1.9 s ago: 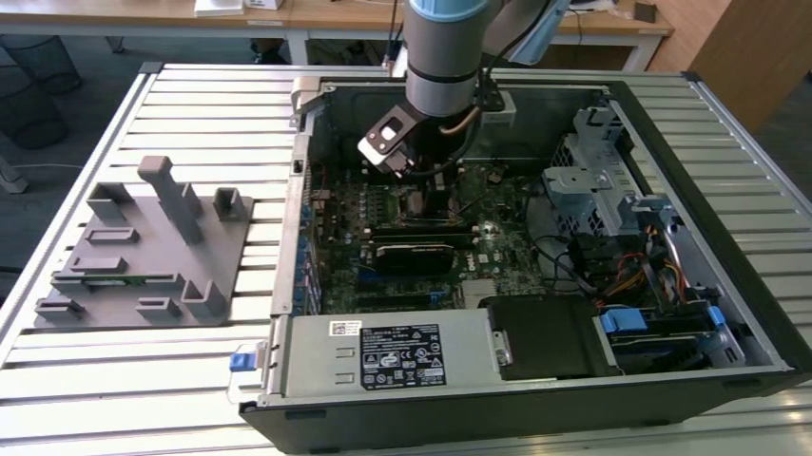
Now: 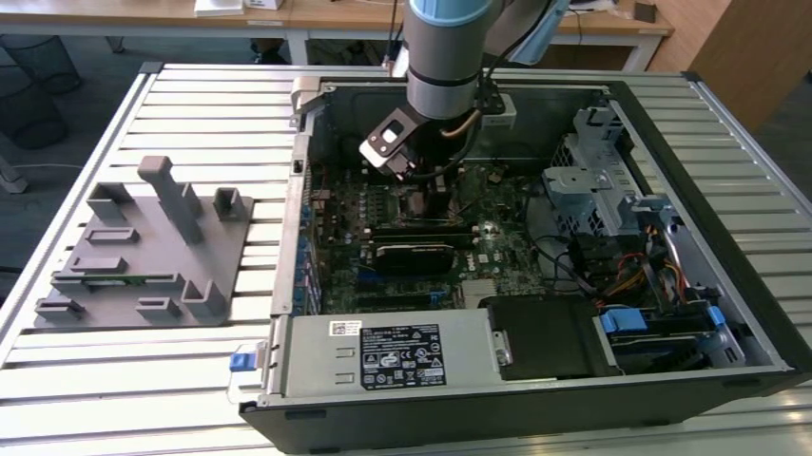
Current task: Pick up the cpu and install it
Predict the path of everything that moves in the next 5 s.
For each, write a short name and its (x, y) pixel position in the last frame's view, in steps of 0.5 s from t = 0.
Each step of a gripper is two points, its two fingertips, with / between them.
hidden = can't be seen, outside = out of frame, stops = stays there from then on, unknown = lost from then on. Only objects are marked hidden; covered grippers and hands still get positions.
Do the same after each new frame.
gripper: (430, 228)/(426, 206) (431, 229)/(426, 204) (431, 228)/(426, 202) (431, 228)/(426, 202) (430, 226)/(426, 204) (432, 226)/(428, 204) (432, 225)/(428, 204) (433, 222)/(428, 200) (433, 218)/(429, 200) (431, 211)/(430, 205) (431, 207)/(431, 206)

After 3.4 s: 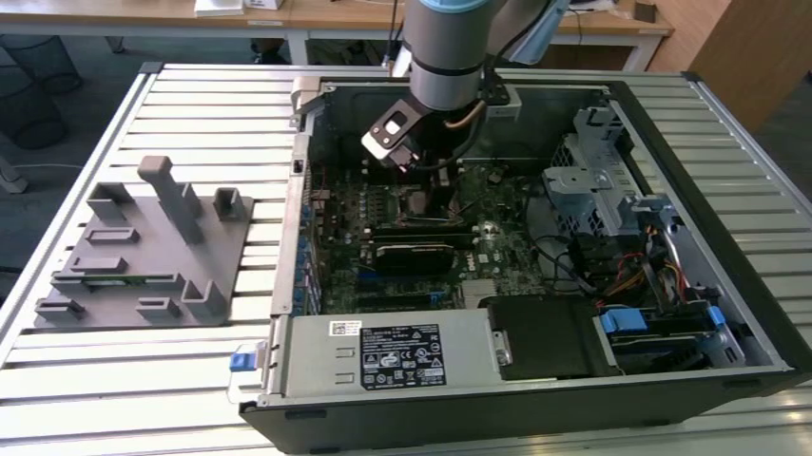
gripper: (433, 222)/(428, 201) (433, 218)/(429, 200) (432, 212)/(430, 204) (431, 207)/(431, 207) (431, 206)/(431, 206) (431, 205)/(431, 204) (431, 203)/(431, 203) (431, 202)/(431, 201) stops

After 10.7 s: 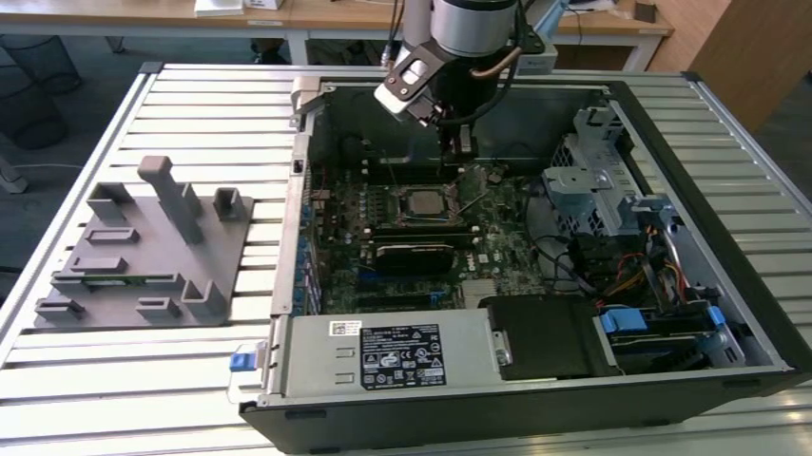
gripper: (446, 186)/(446, 185) (448, 186)/(447, 185) (449, 186)/(449, 185) (451, 186)/(451, 185) (452, 185)/(452, 185) (455, 185)/(455, 185) (456, 185)/(456, 185) (459, 185)/(459, 185) (463, 185)/(463, 185) (467, 185)/(467, 185) (473, 185)/(473, 185)

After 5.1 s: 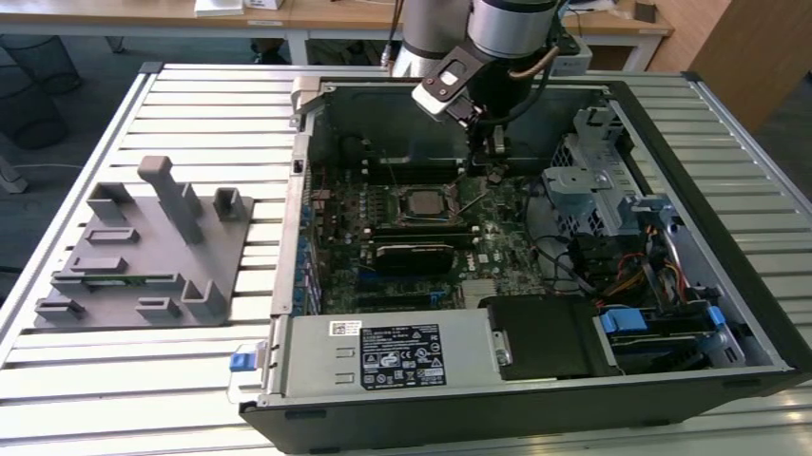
gripper: (473, 185)/(473, 185) (478, 185)/(478, 185) (487, 182)/(487, 182) (491, 179)/(491, 179) (496, 180)/(496, 180) (497, 184)/(497, 183) (496, 188)/(496, 188) (492, 190)/(492, 189) (486, 190)/(486, 190) (477, 191)/(477, 190) (469, 191)/(469, 191)

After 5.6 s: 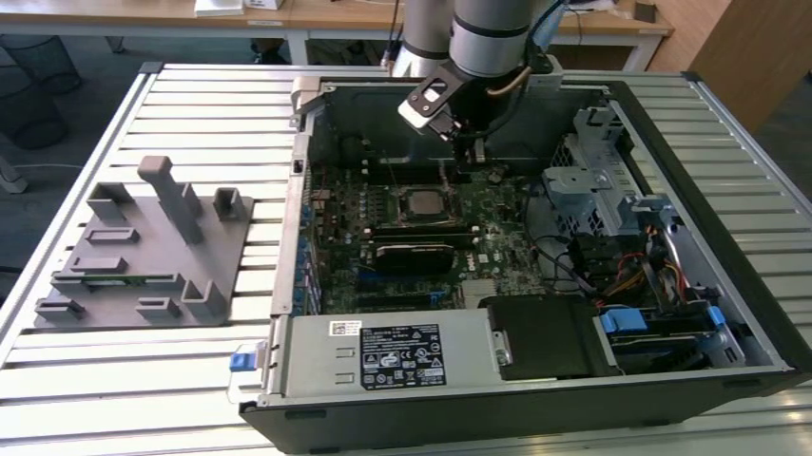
metal CPU socket load plate: (445, 185) (438, 190) (431, 194) (429, 197) stops
gripper: (459, 192)/(459, 191) (449, 192)/(449, 192) (438, 194)/(438, 193) (434, 195)/(434, 195) (432, 196)/(432, 195) (427, 198)/(427, 198) (417, 201)/(417, 201) (411, 204)/(411, 204) (406, 207)/(406, 207) stops

